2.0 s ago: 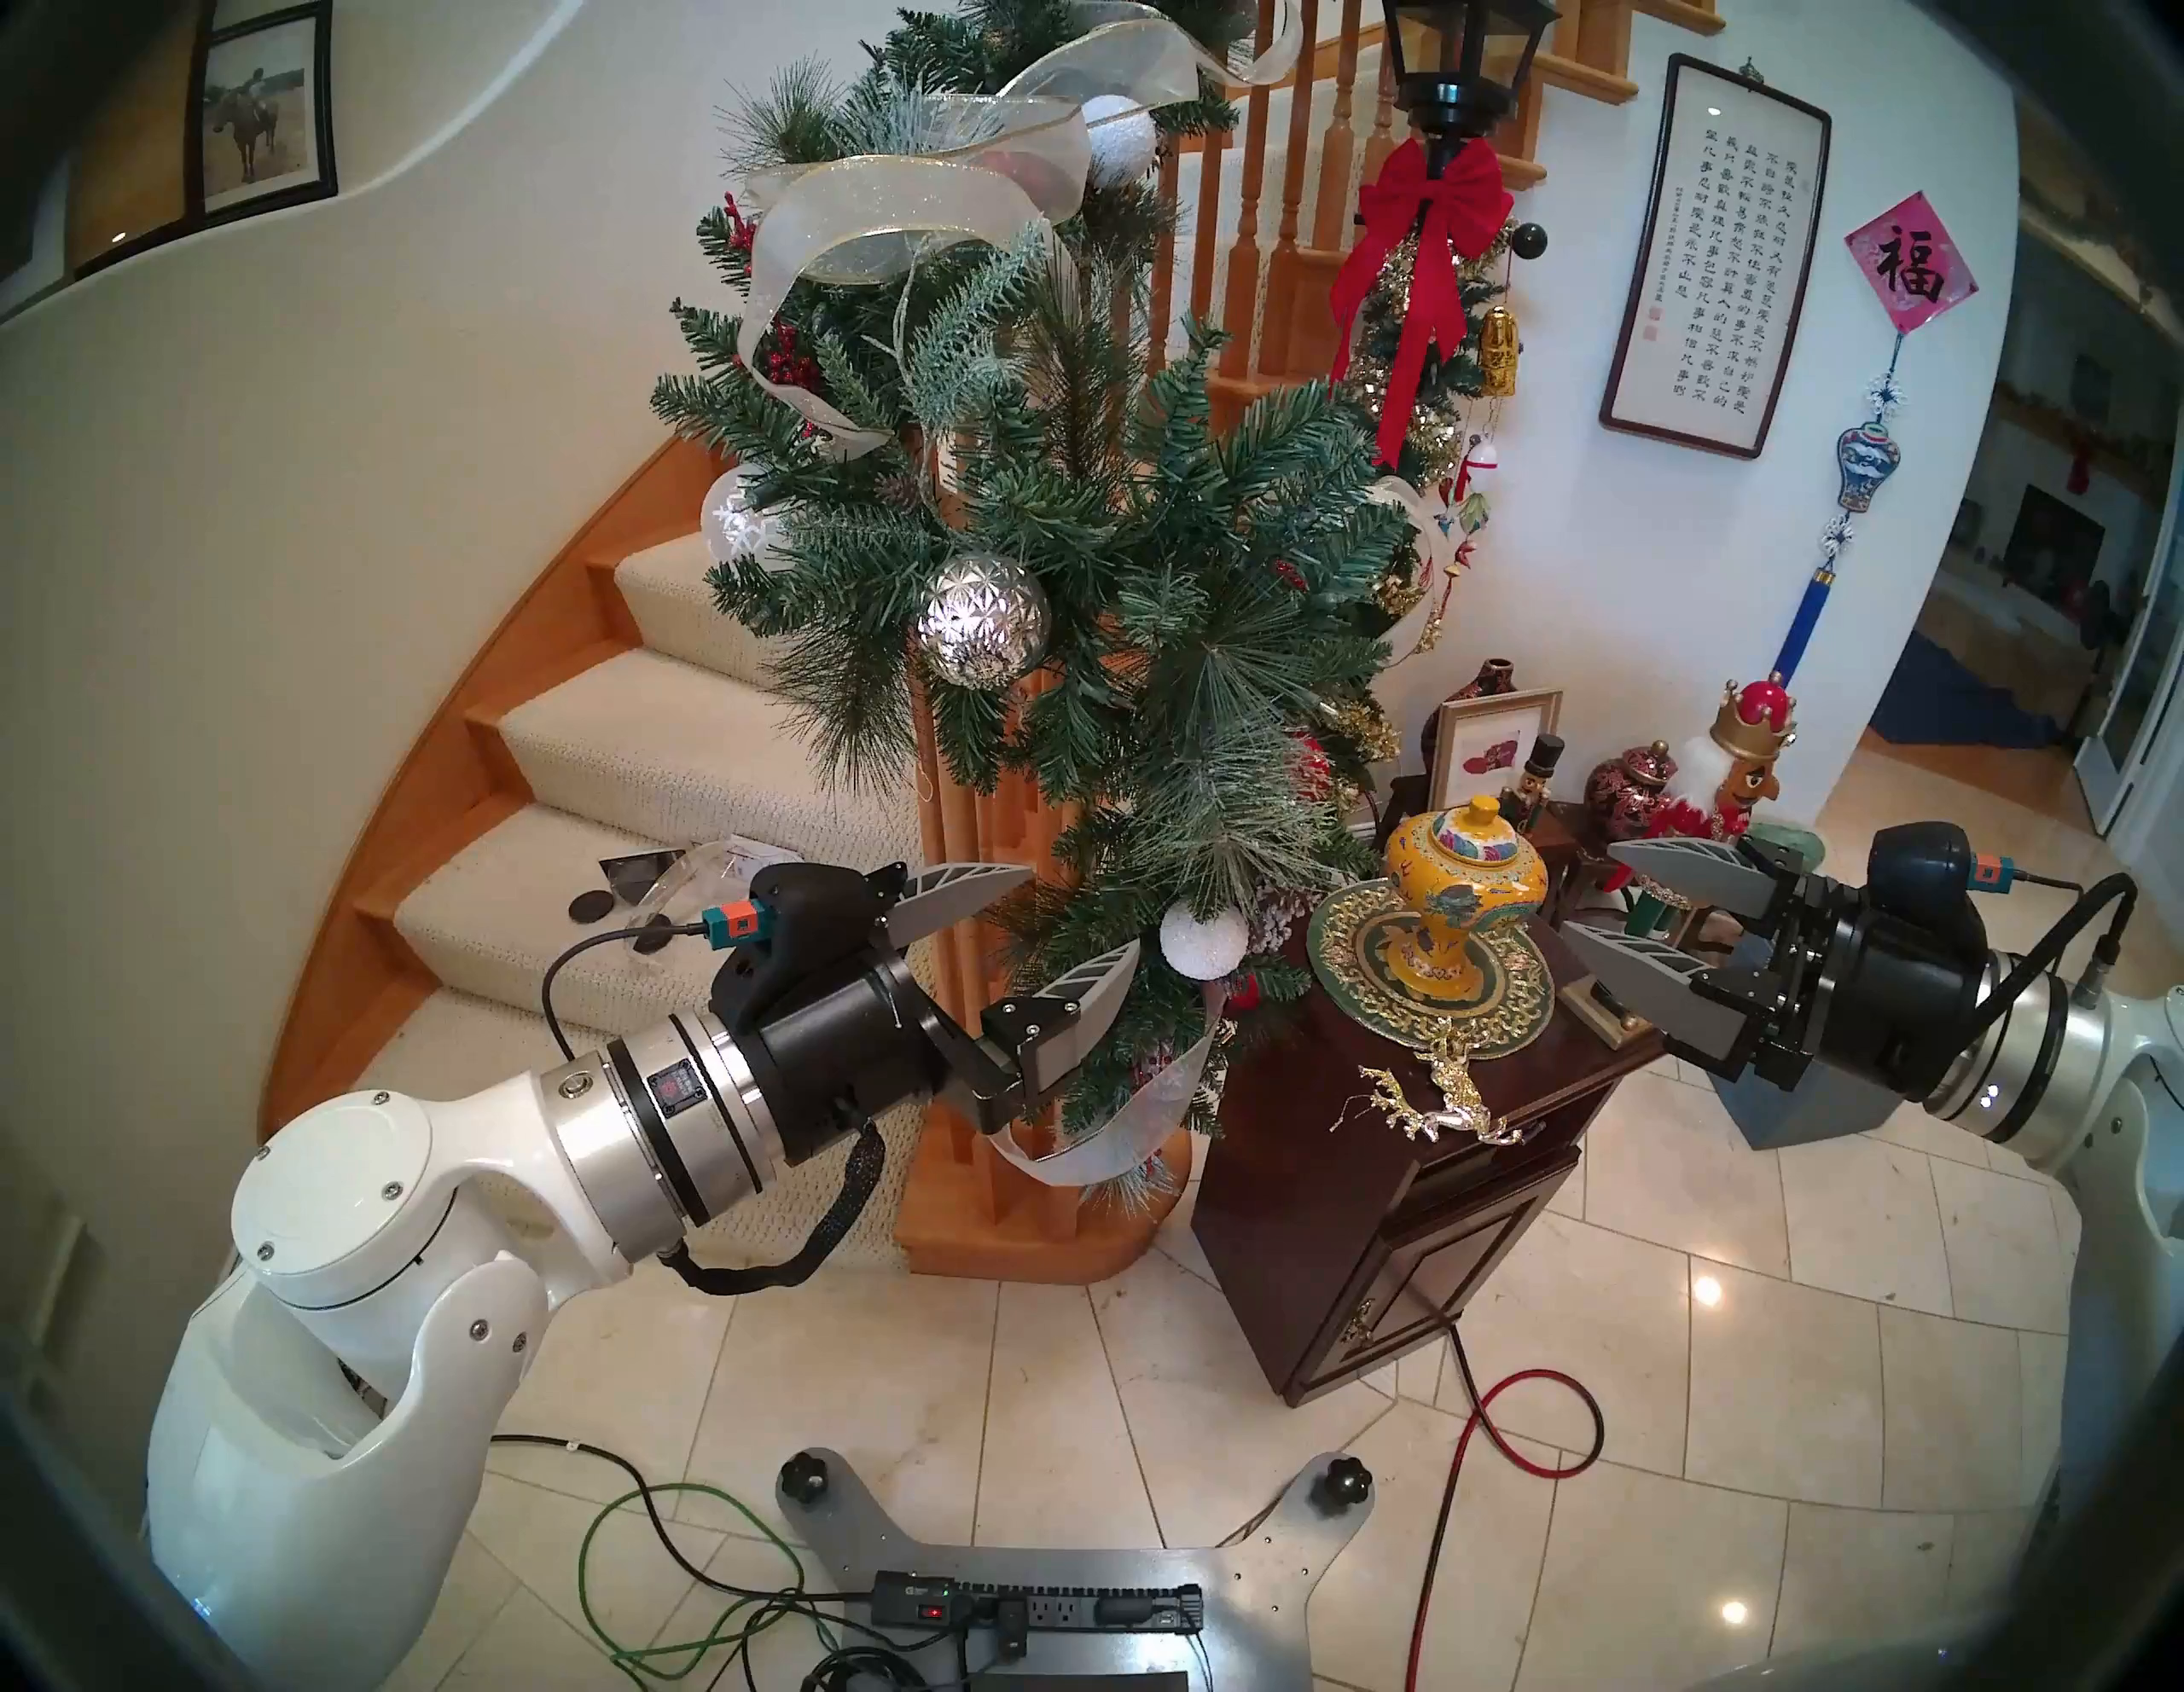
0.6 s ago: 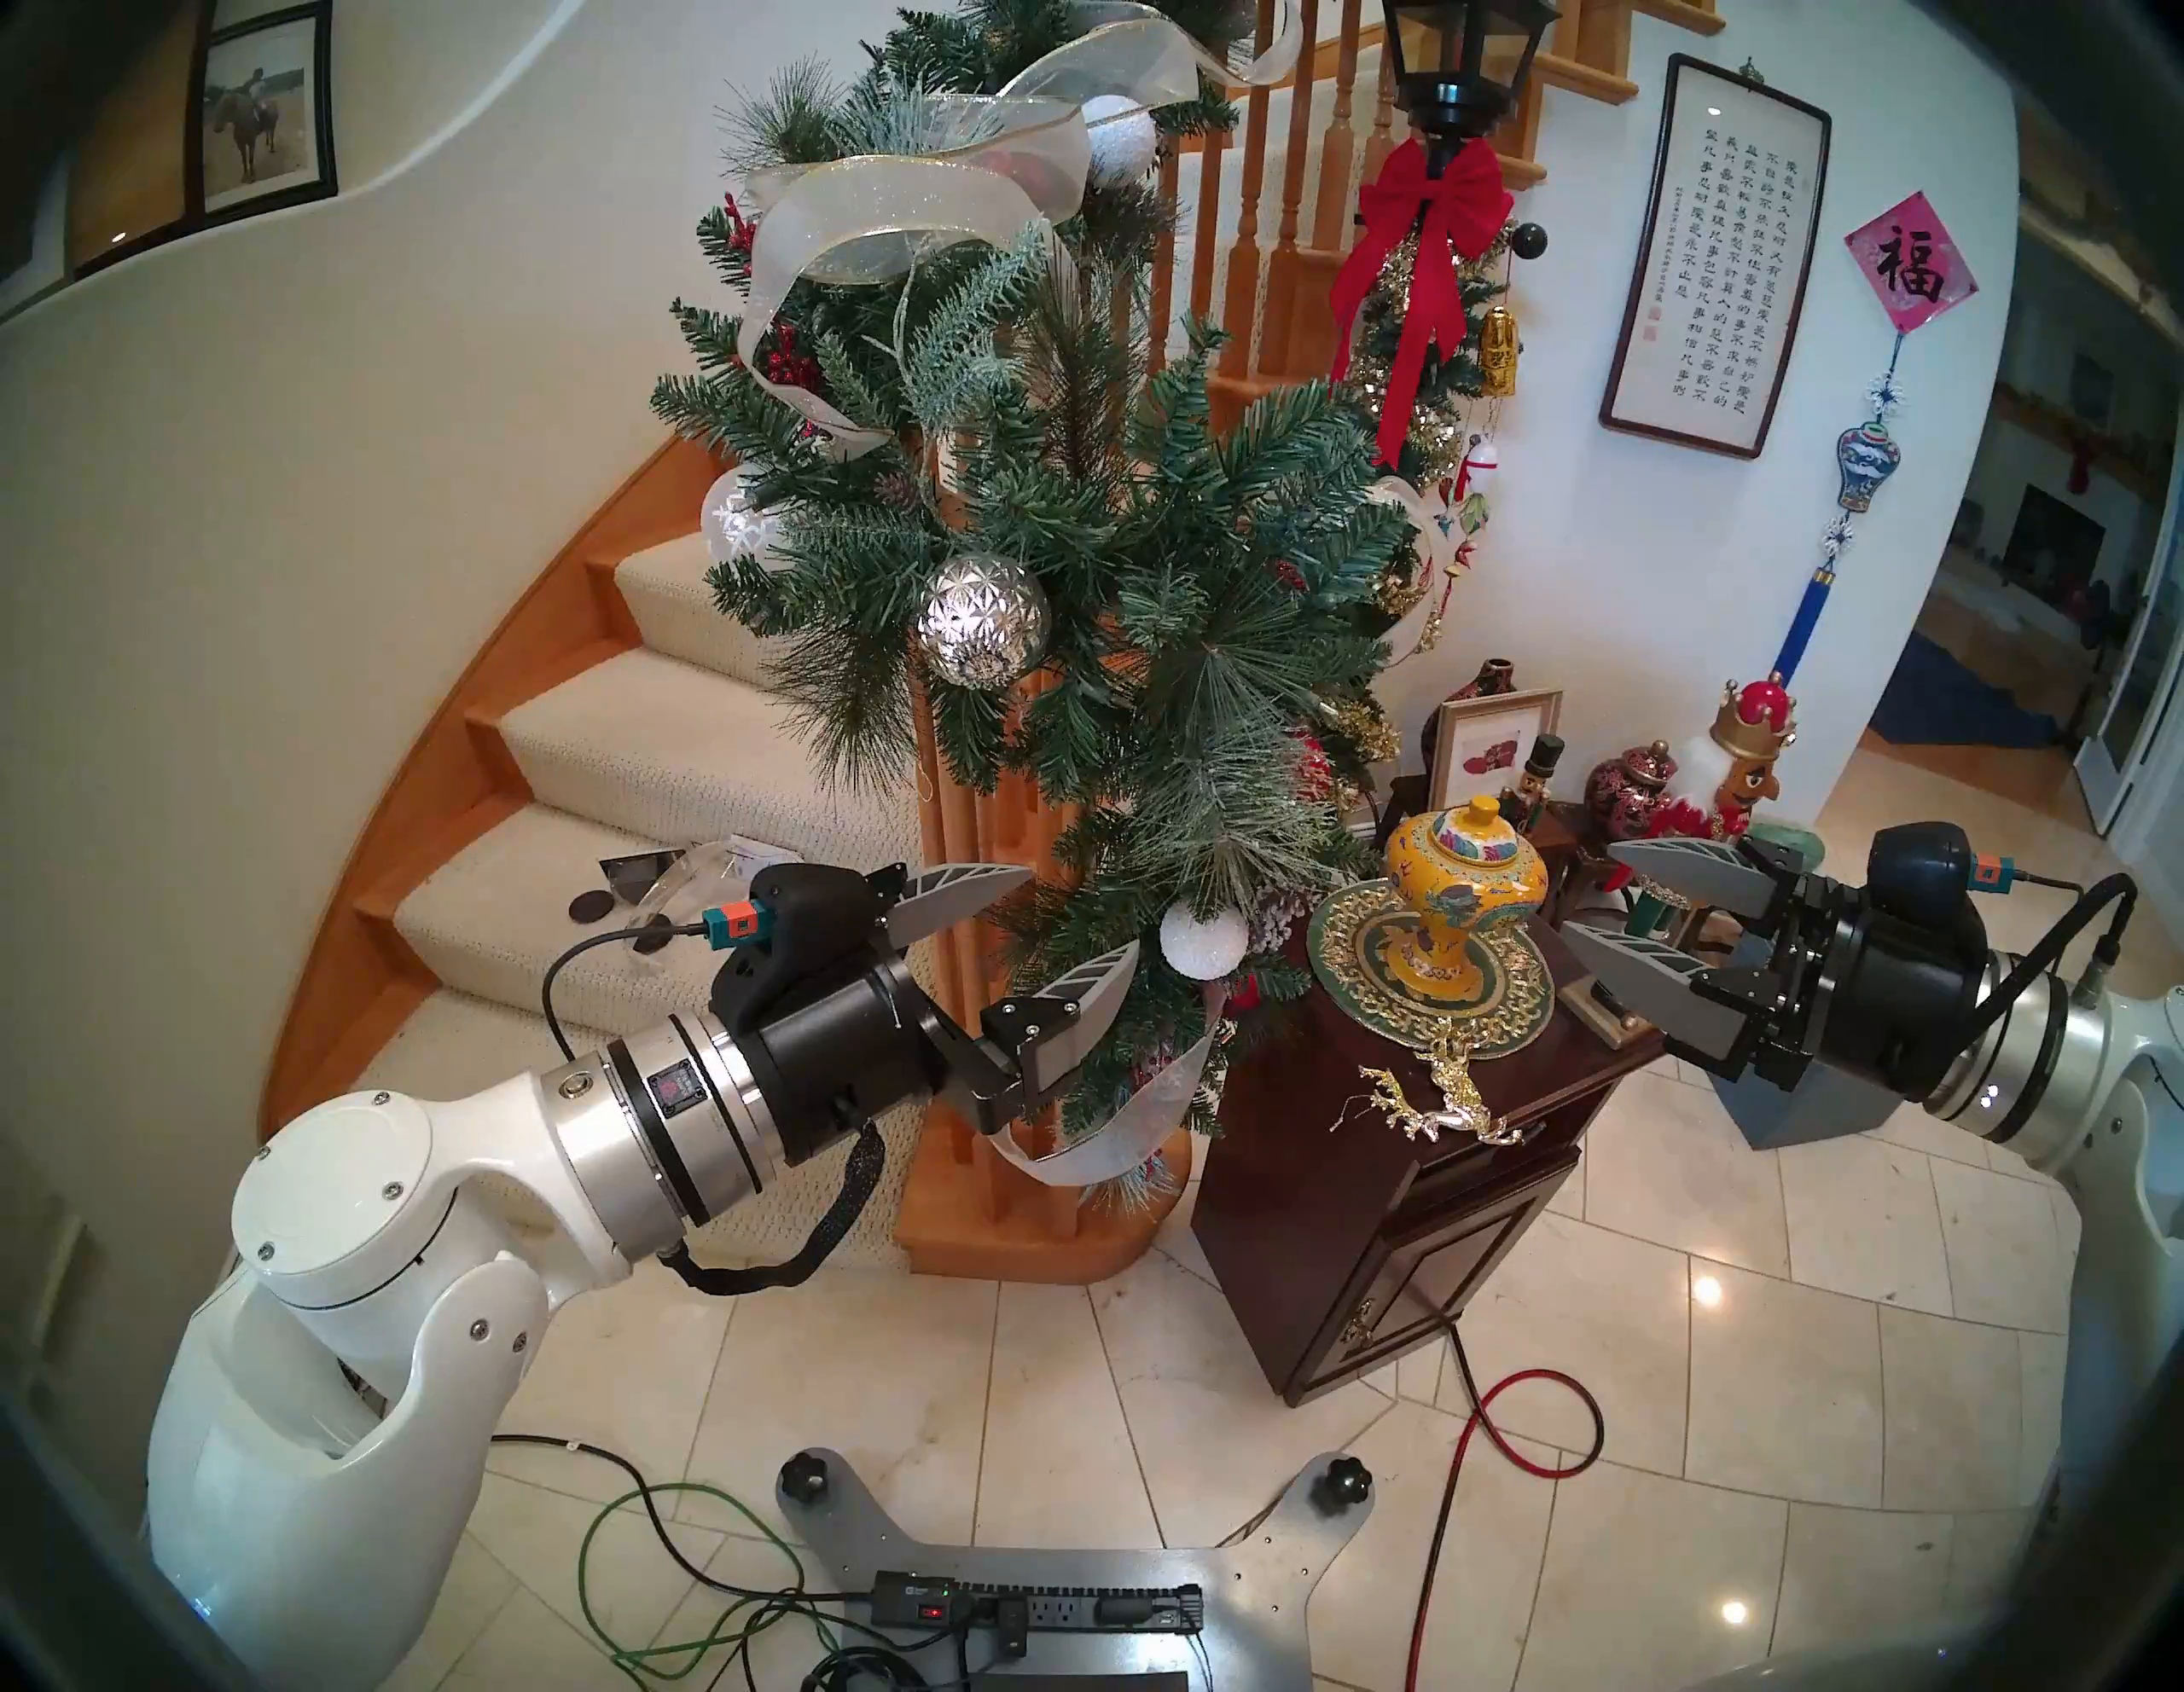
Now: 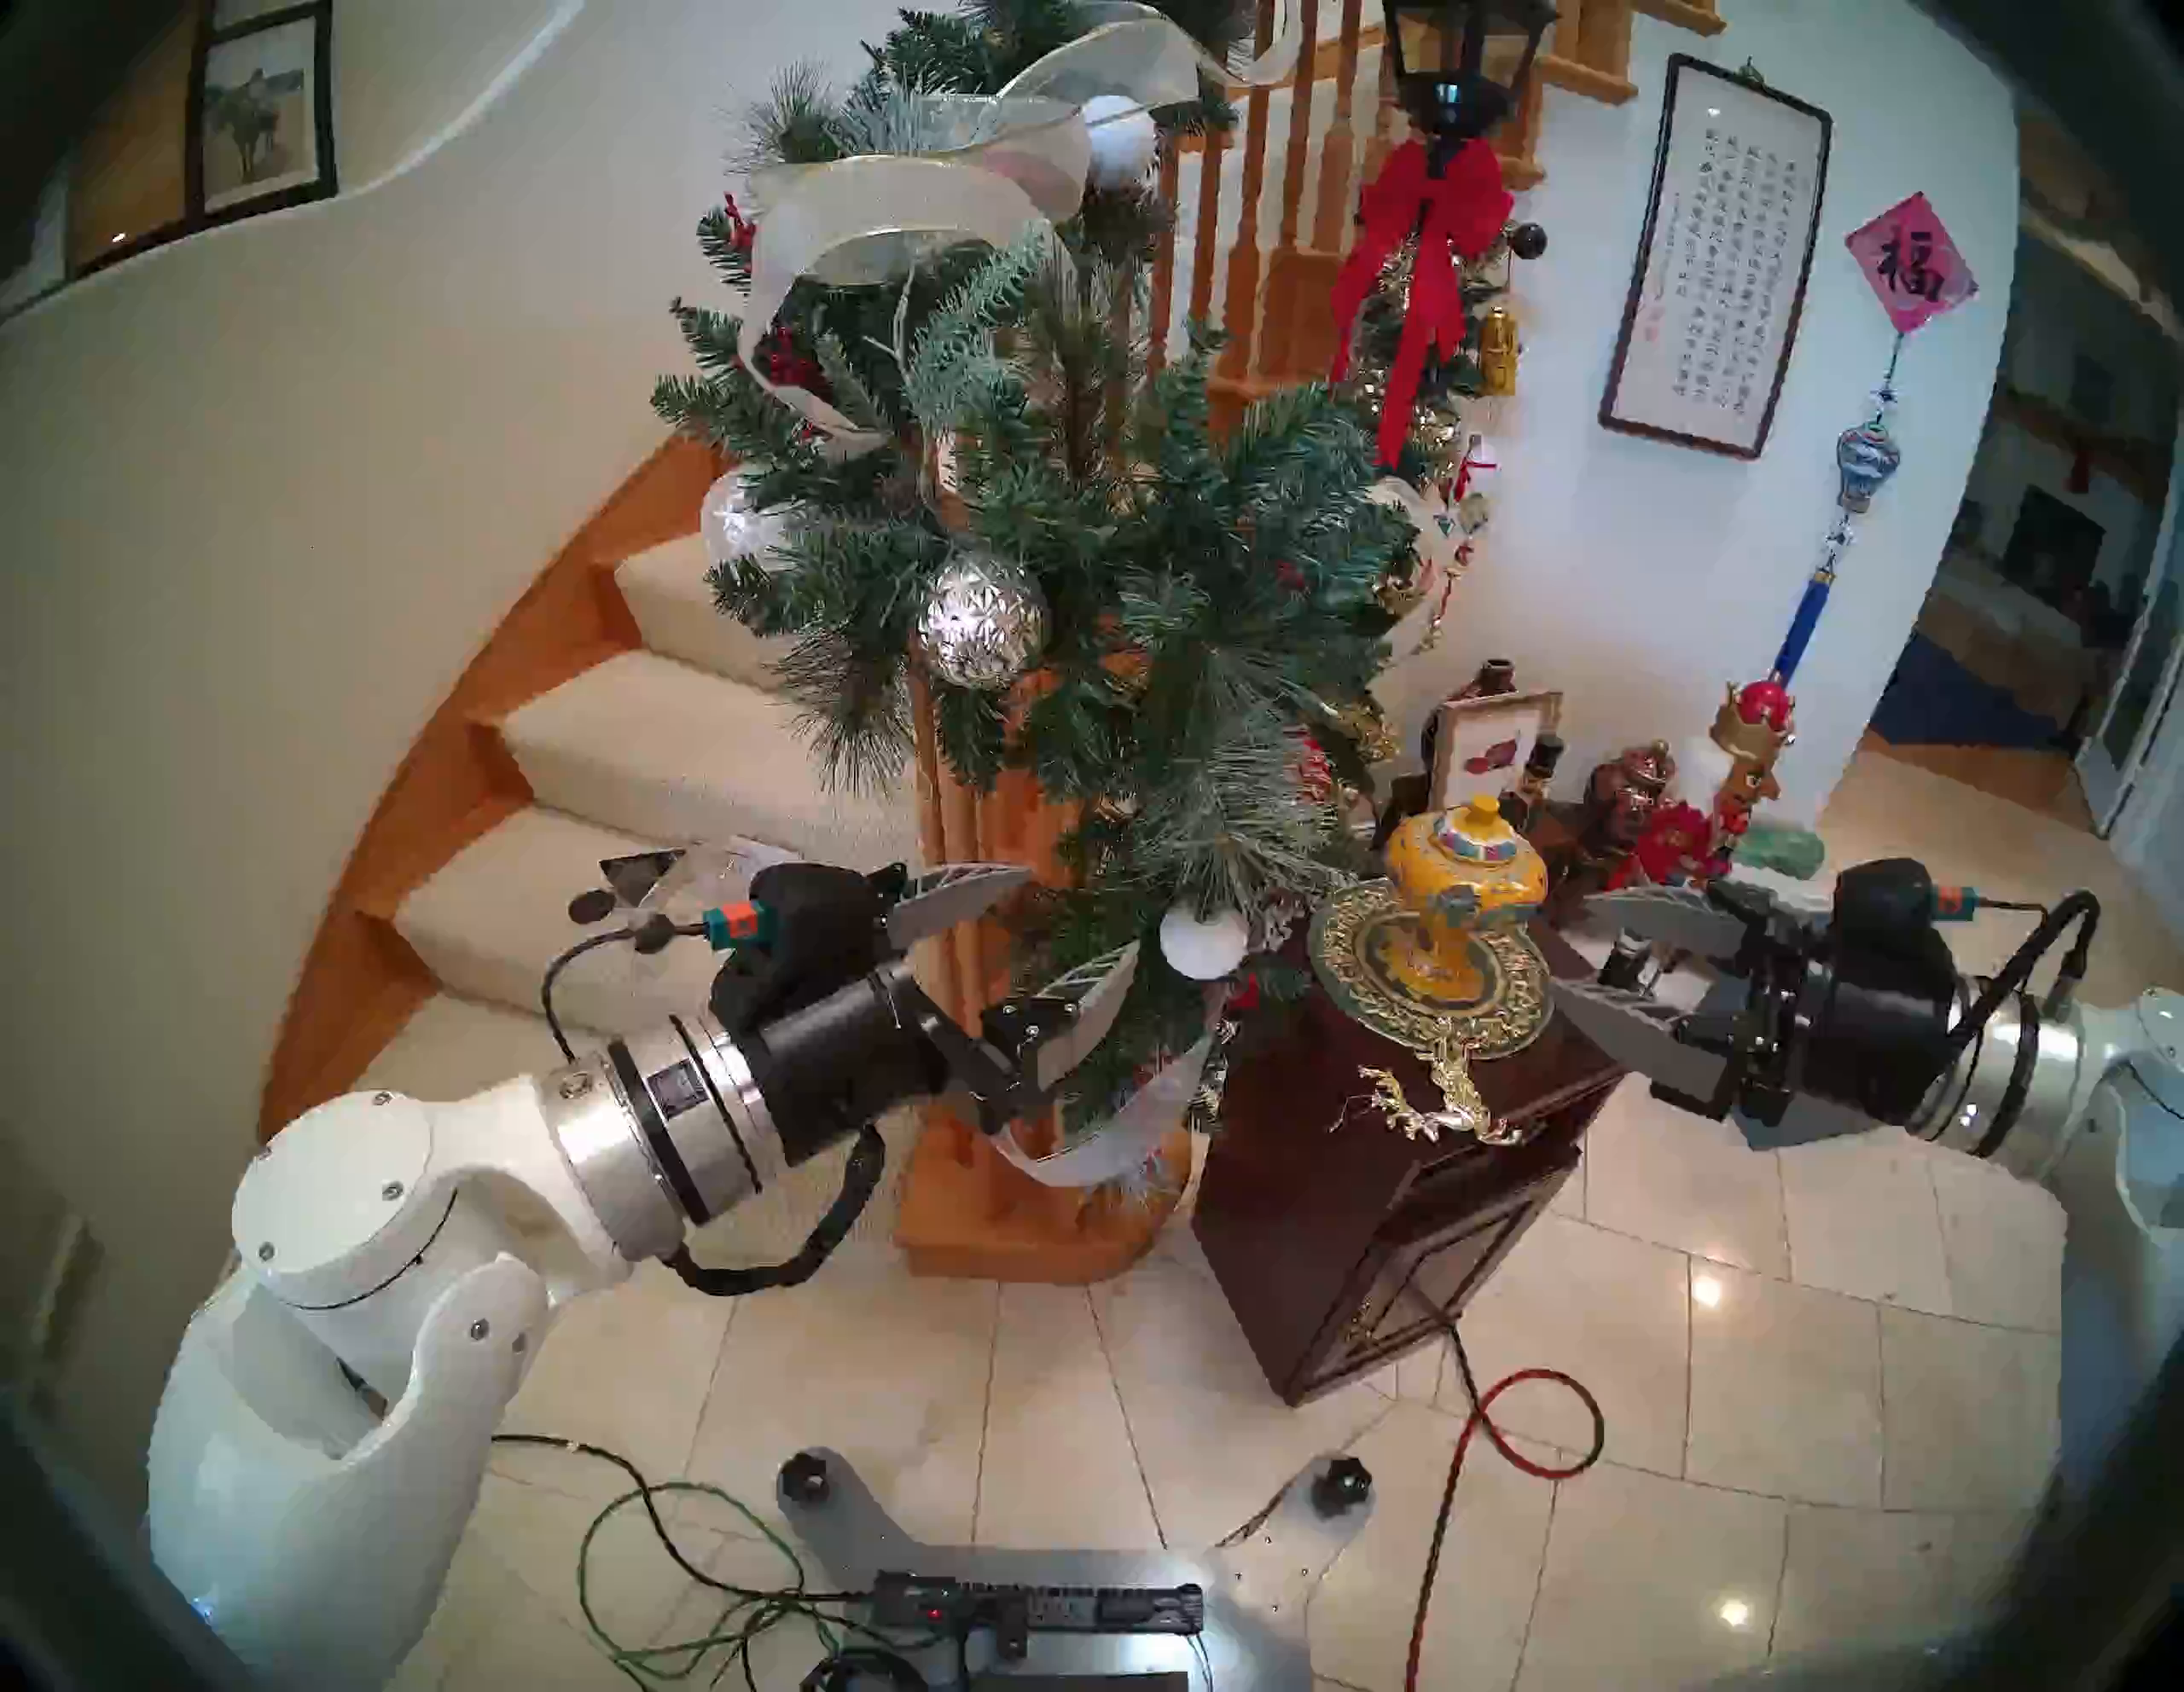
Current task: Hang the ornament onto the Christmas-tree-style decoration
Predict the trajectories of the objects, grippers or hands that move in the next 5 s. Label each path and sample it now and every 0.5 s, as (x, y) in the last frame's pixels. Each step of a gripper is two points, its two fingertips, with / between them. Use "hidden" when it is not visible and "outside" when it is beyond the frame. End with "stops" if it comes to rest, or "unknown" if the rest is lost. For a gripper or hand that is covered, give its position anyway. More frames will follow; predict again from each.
robot's right gripper: (1664, 930)/(1639, 1011) (1583, 1034)/(1567, 1125) (1520, 1145)/(1505, 1248) (1504, 1130)/(1471, 1219) (1496, 1100)/(1452, 1178) (1487, 1083)/(1440, 1160) (1480, 1080)/(1434, 1156) (1461, 1080)/(1414, 1159) (1465, 1085)/(1416, 1162) (1463, 1090)/(1415, 1168) (1439, 1090)/(1392, 1171)

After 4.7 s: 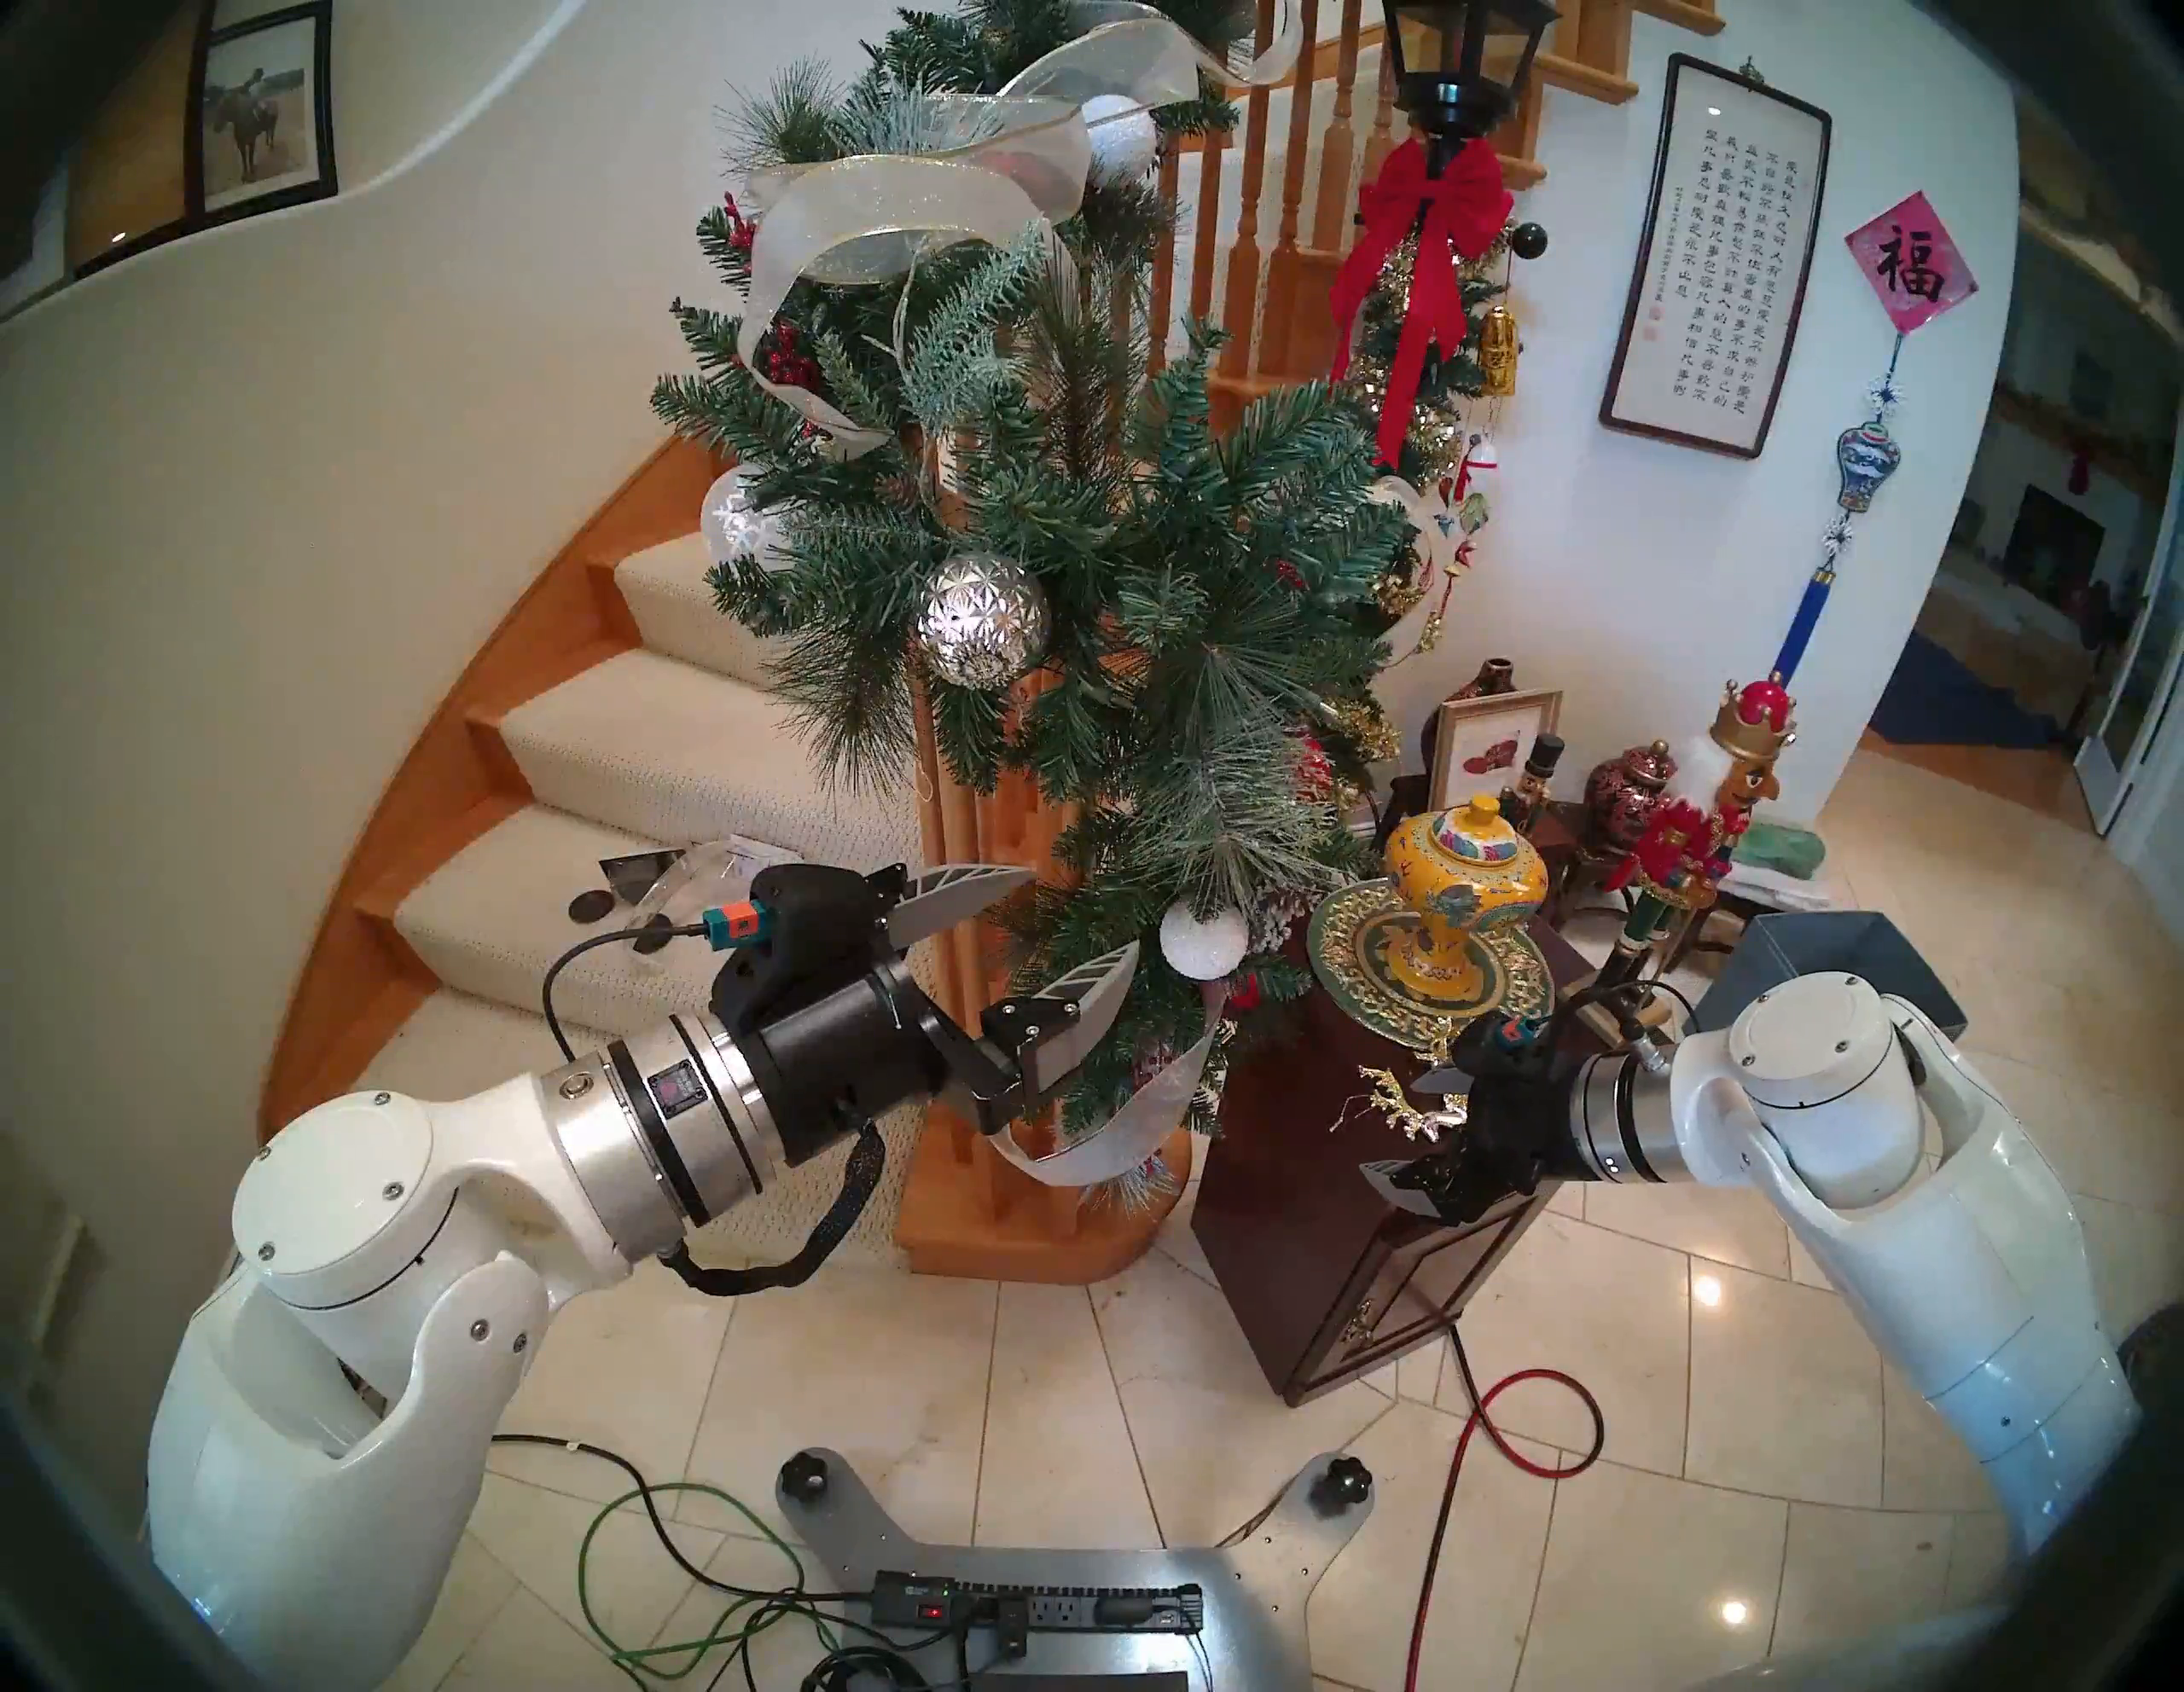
robot's right gripper: (1455, 1089)/(1407, 1168) (1430, 1092)/(1384, 1175) (1432, 1094)/(1388, 1178) (1429, 1079)/(1388, 1164) (1415, 1070)/(1376, 1155) (1402, 1066)/(1369, 1155) (1392, 1058)/(1364, 1149) stops

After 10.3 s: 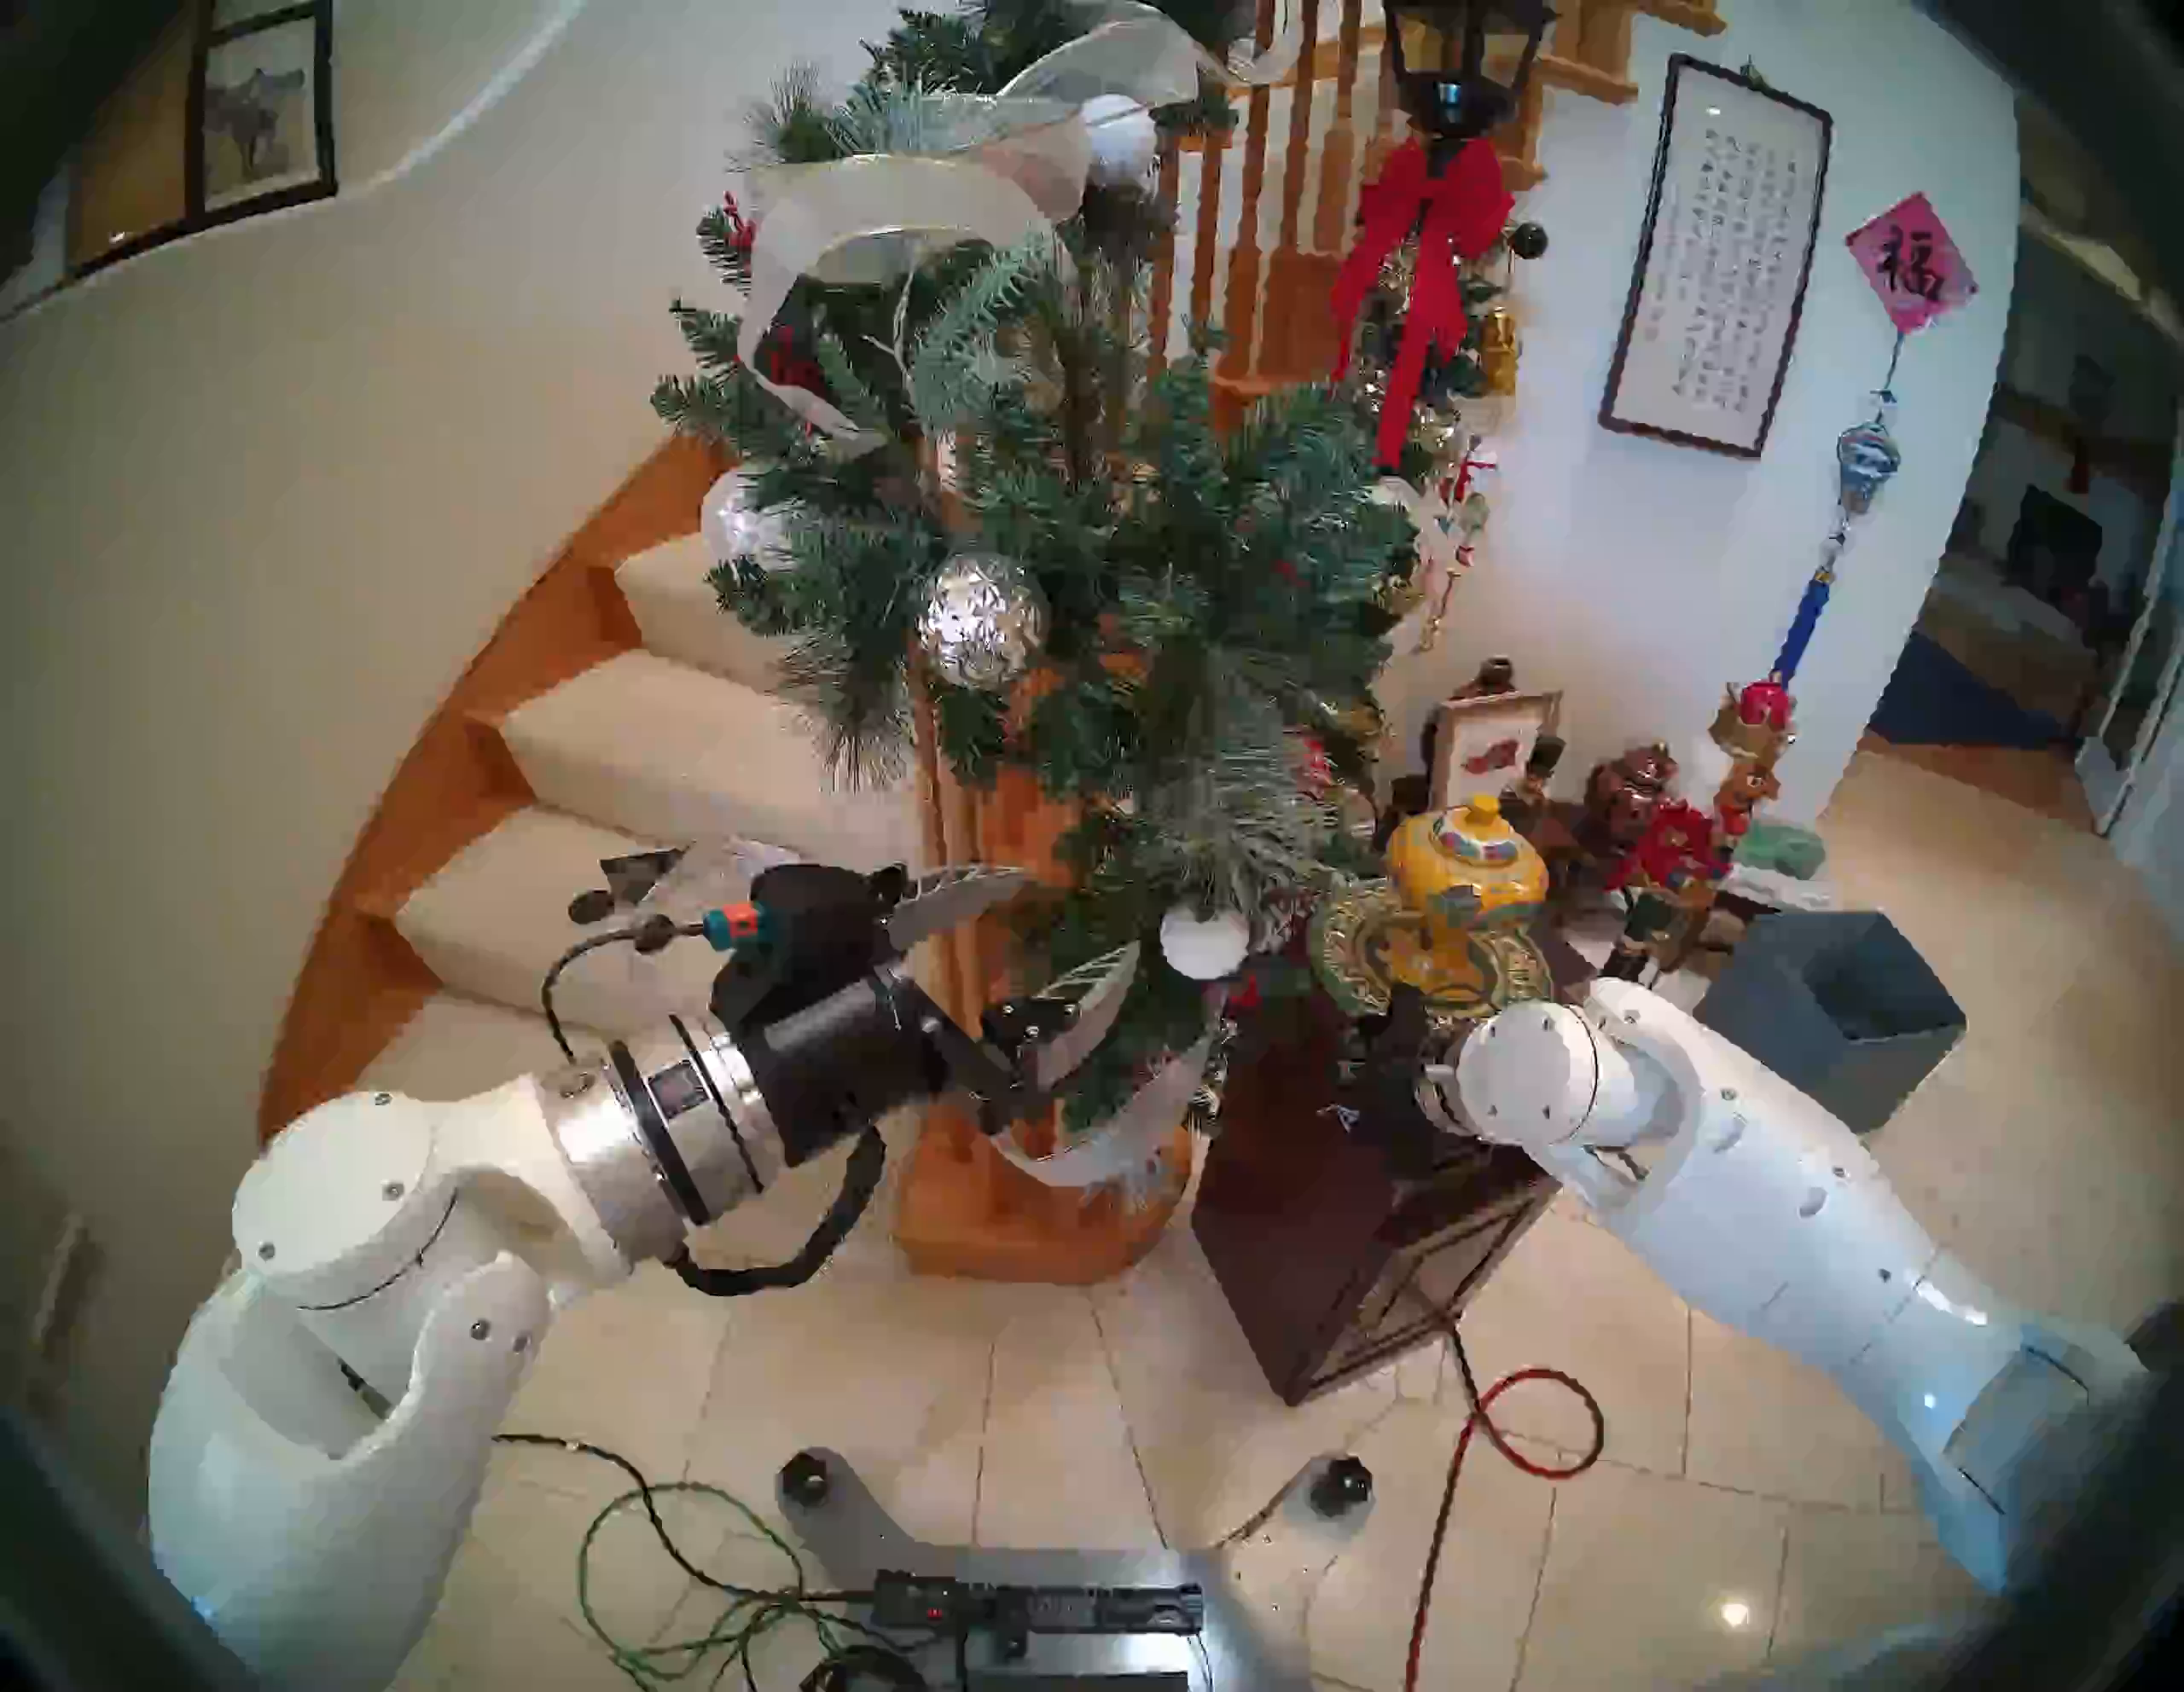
robot's right gripper: (1364, 1047)/(1361, 1116) (1366, 1058)/(1363, 1112) (1364, 1060)/(1363, 1114) (1358, 1063)/(1358, 1104) (1357, 1063)/(1357, 1098) (1362, 1070)/(1362, 1090) (1368, 1073)/(1368, 1076) (1375, 1074)/(1375, 1076) (1390, 1069)/(1390, 1072) (1402, 1063)/(1402, 1066) (1418, 1054)/(1417, 1057)

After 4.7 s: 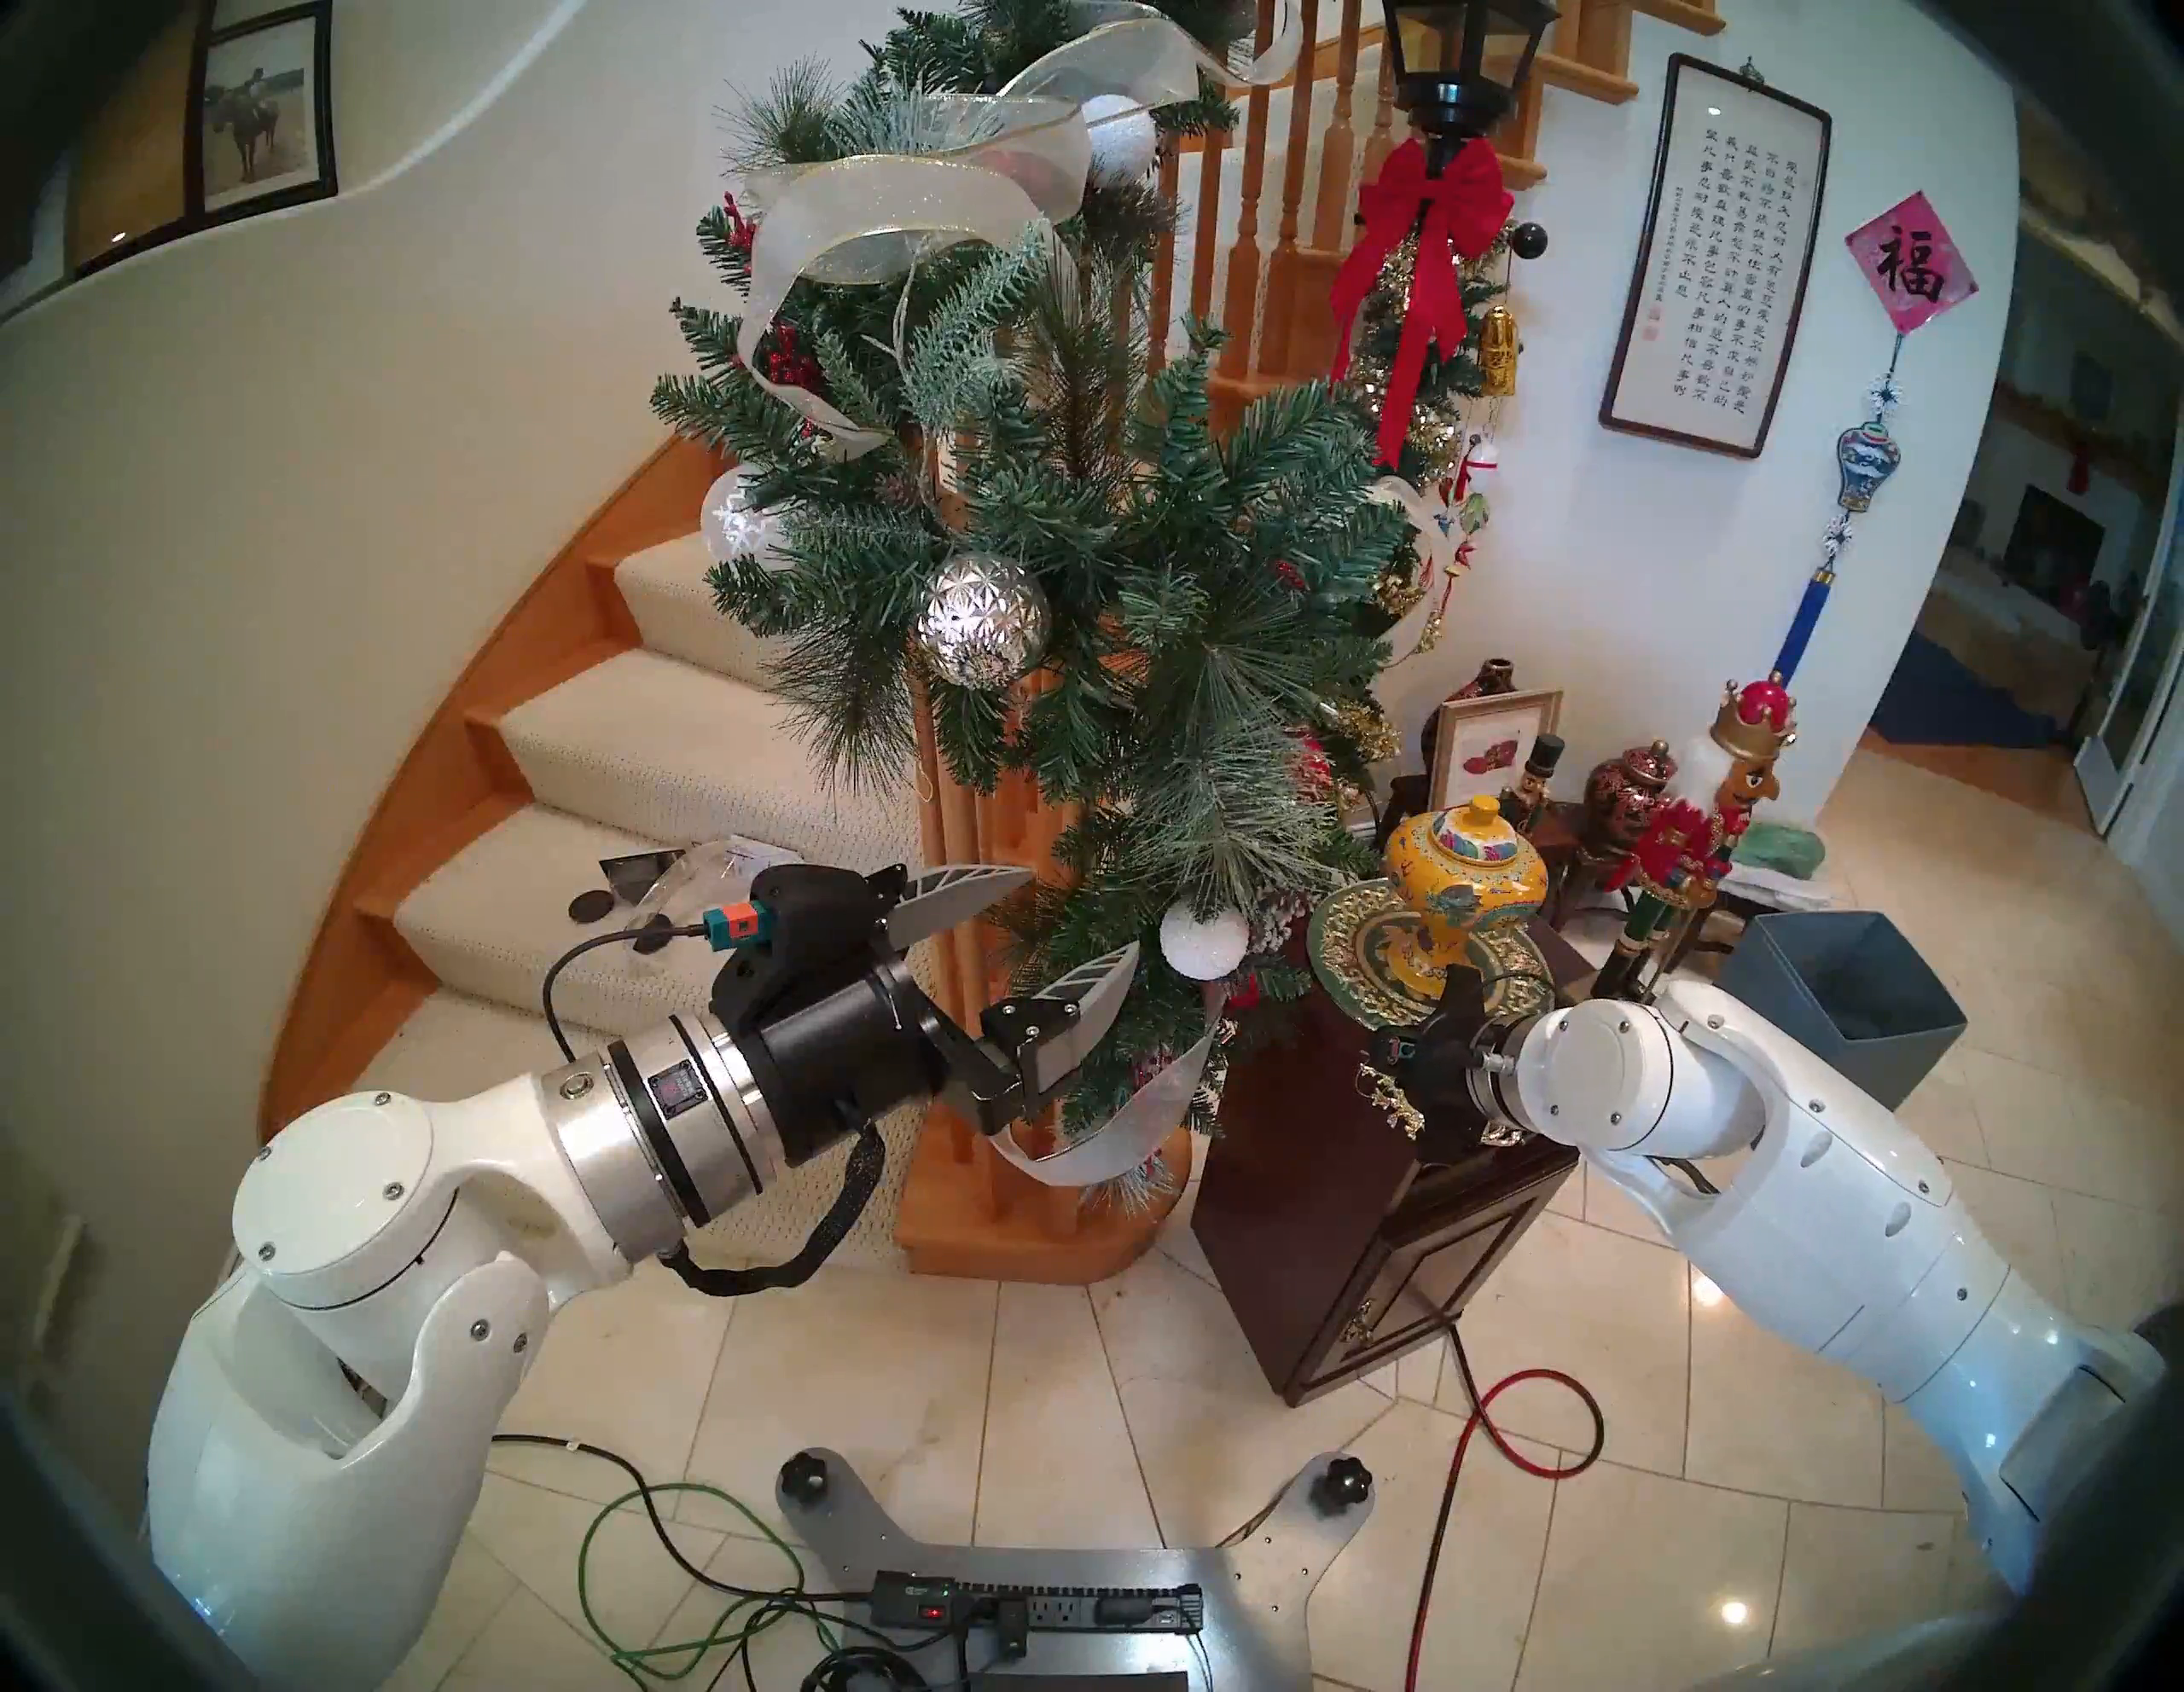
gold reindeer ornament: (1426, 1105) (1432, 1100) (1437, 1095) (1454, 1081) (1467, 1068) (1478, 1051) (1457, 1006) (1450, 1017) (1437, 999) (1423, 1023) (1450, 1020)
robot's right gripper: (1408, 1060)/(1407, 1062) (1425, 1050)/(1424, 1052) (1440, 1029)/(1440, 1031) (1454, 1008)/(1454, 1011) (1472, 995)/(1471, 998) (1490, 966)/(1489, 969) (1504, 929)/(1503, 932) (1516, 905)/(1515, 908) (1517, 896)/(1516, 899) (1520, 888)/(1519, 891) (1533, 872)/(1532, 875)

